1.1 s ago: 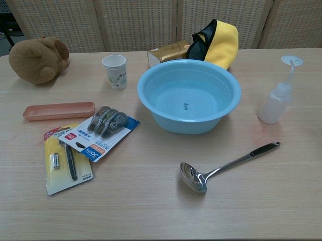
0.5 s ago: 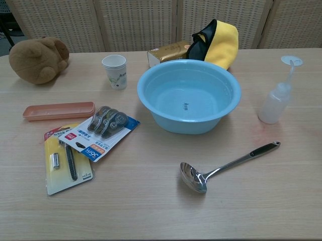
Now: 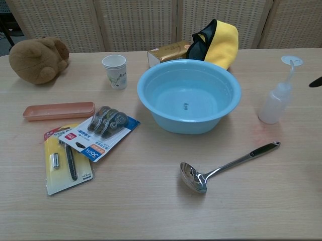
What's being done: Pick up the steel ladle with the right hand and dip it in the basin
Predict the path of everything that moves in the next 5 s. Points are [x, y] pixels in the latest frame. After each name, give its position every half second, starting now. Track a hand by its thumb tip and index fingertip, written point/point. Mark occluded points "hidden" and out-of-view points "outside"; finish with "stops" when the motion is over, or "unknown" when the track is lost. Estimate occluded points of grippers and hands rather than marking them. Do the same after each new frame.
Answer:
steel ladle: [223, 167] [223, 167] [223, 167] [223, 167] [224, 168] [226, 170] [234, 166] [246, 151] [239, 115] [219, 74] [213, 65]
right robot hand: [321, 120]/[309, 86] [296, 151]/[273, 121] [275, 155]/[257, 136] [269, 159]/[253, 143] [266, 159]/[255, 149] [265, 158]/[259, 153] [276, 150]/[271, 145] [298, 134]/[292, 128] [294, 98]/[288, 92] [268, 57]/[263, 52] [258, 48]/[253, 42]

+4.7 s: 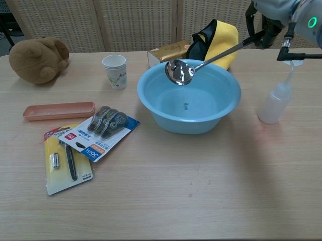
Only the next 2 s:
steel ladle: [211, 60] [215, 68] [219, 76] [224, 86] [228, 77]
right robot hand: [256, 44]/[253, 39] [259, 50]/[254, 45] [262, 58]/[256, 53] [267, 71]/[262, 65] [271, 61]/[266, 55]

